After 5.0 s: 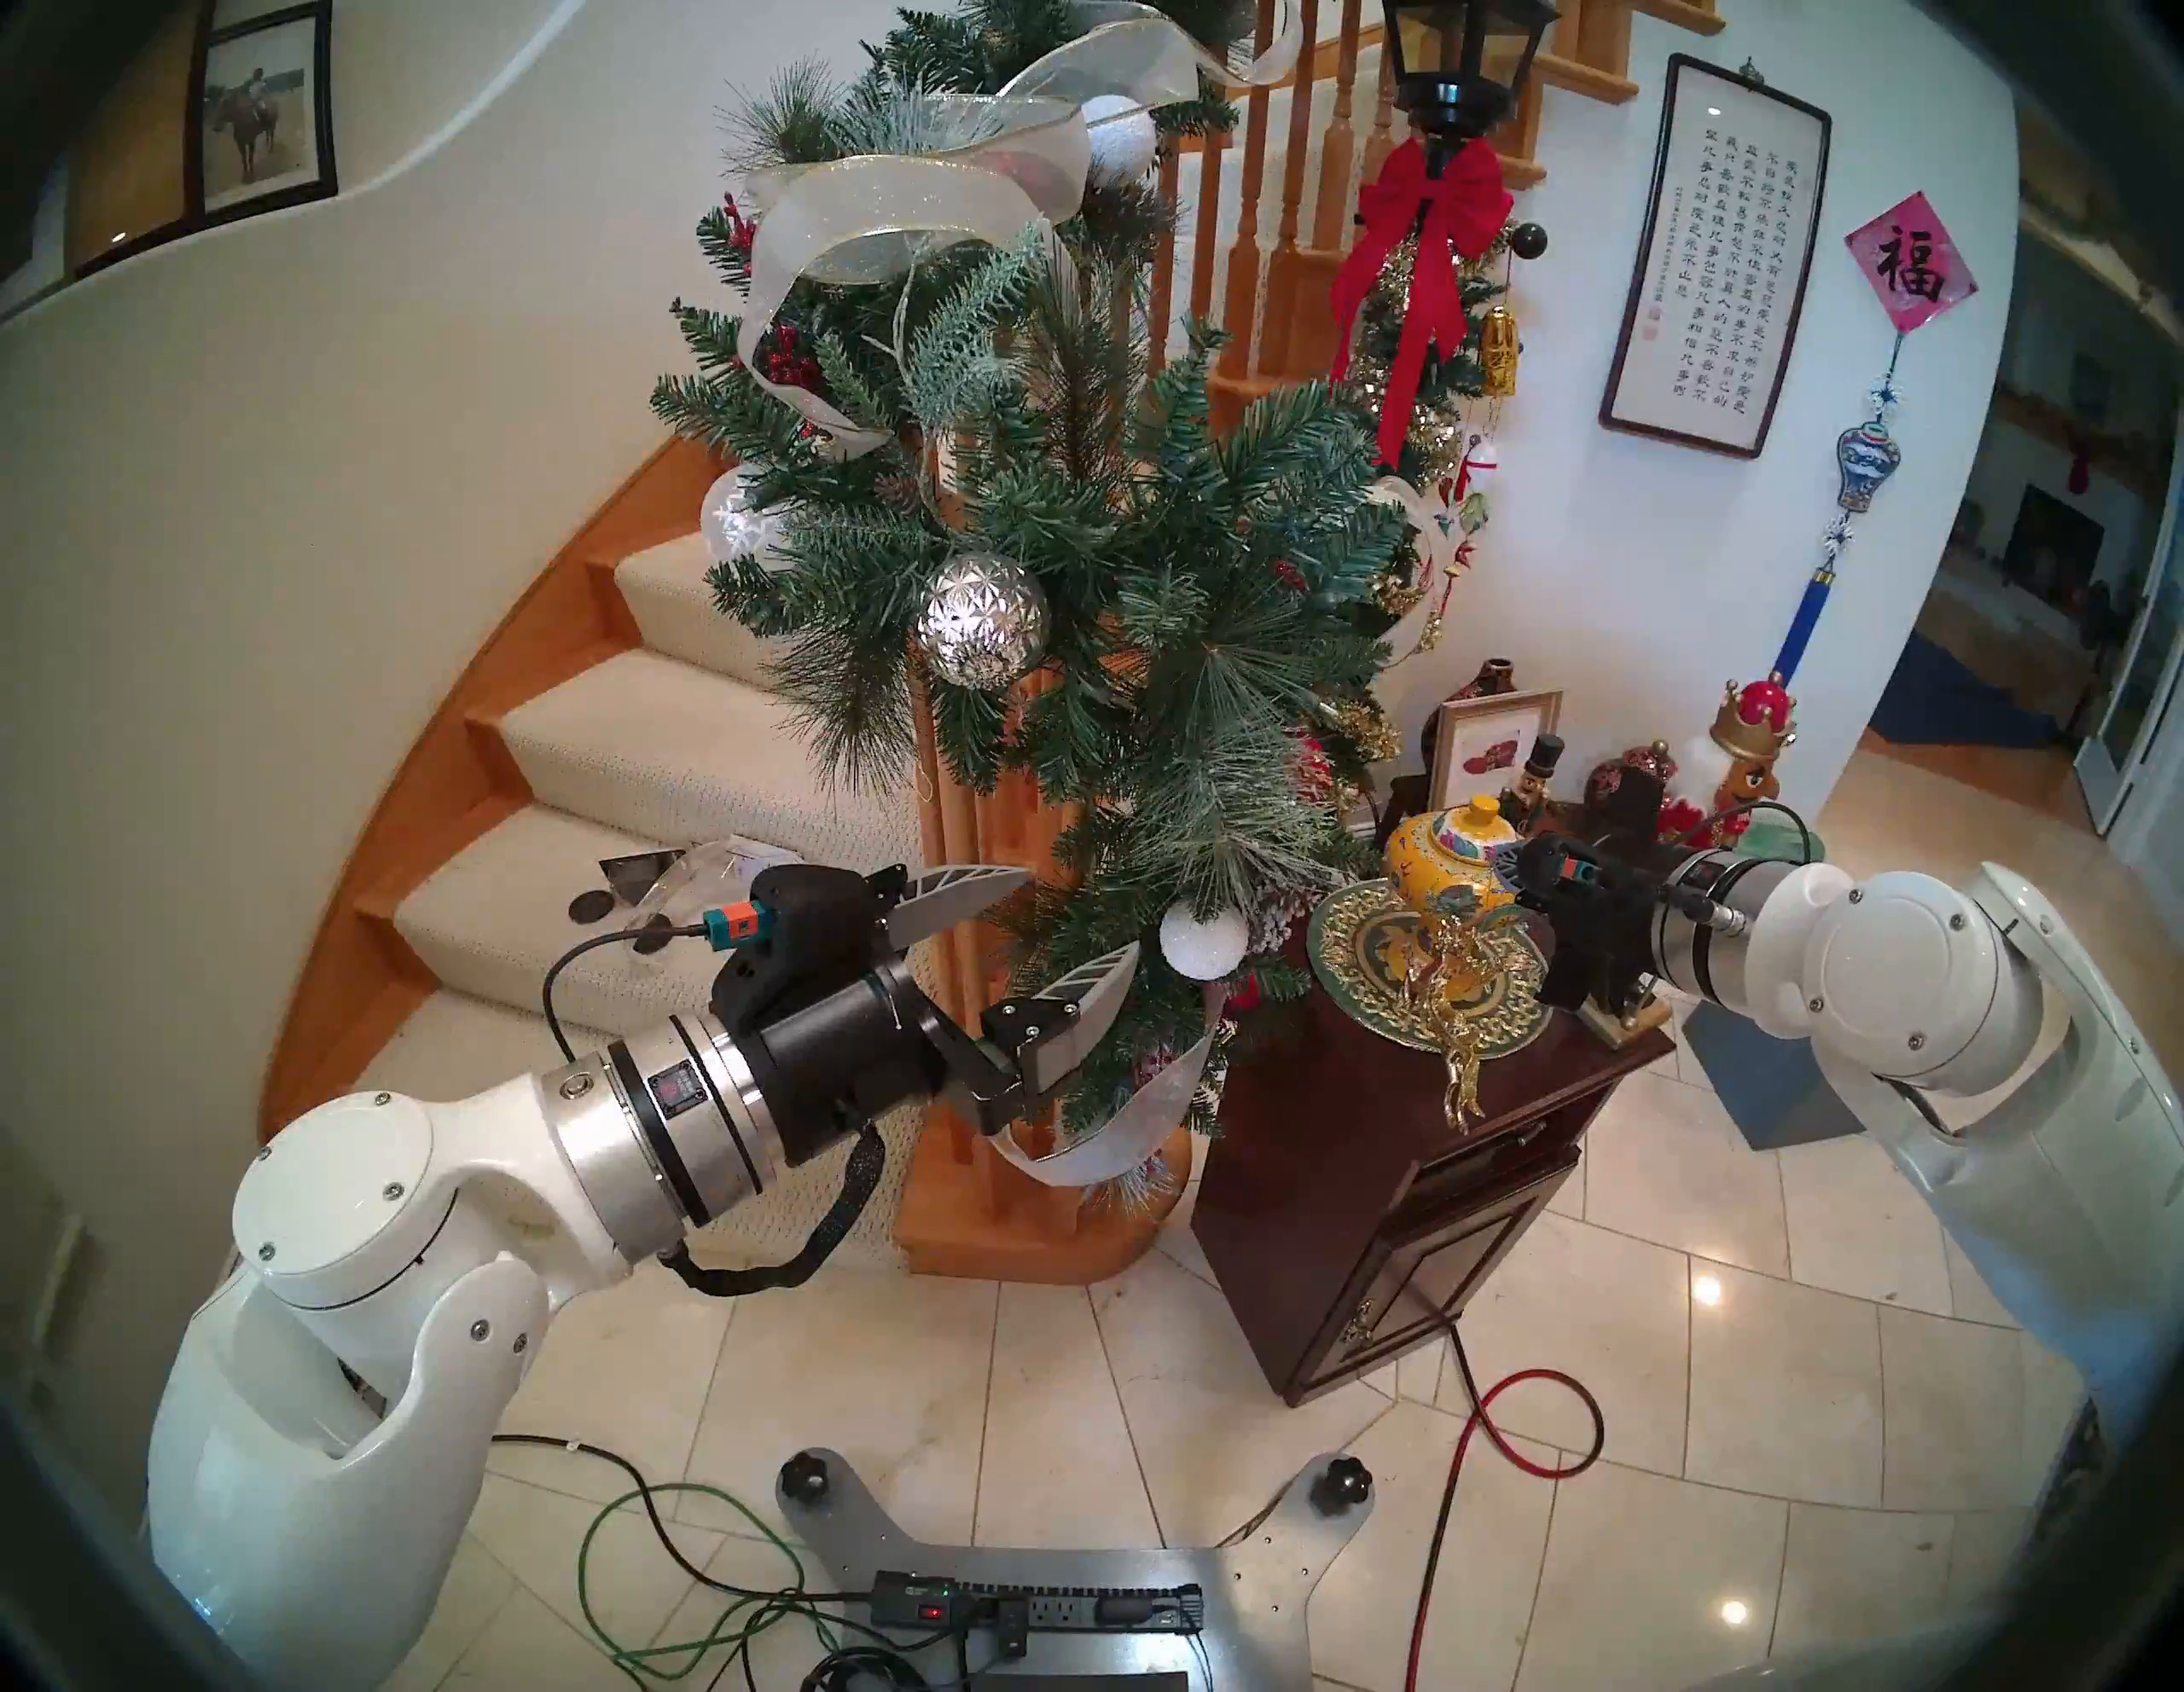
gold reindeer ornament: (1450, 1020) (1448, 994) (1448, 974) (1450, 960) (1426, 955) (1393, 947) (1379, 915) (1380, 866) (1382, 818) (1392, 778) (1382, 733)
robot's right gripper: (1533, 872)/(1532, 875) (1547, 854)/(1545, 857) (1548, 845)/(1546, 849) (1550, 820)/(1549, 823) (1531, 809)/(1530, 812) (1489, 803)/(1488, 807) (1483, 758)/(1482, 762) (1482, 710)/(1481, 714) (1492, 629)/(1491, 632) (1501, 558)/(1500, 562) (1498, 516)/(1497, 520)

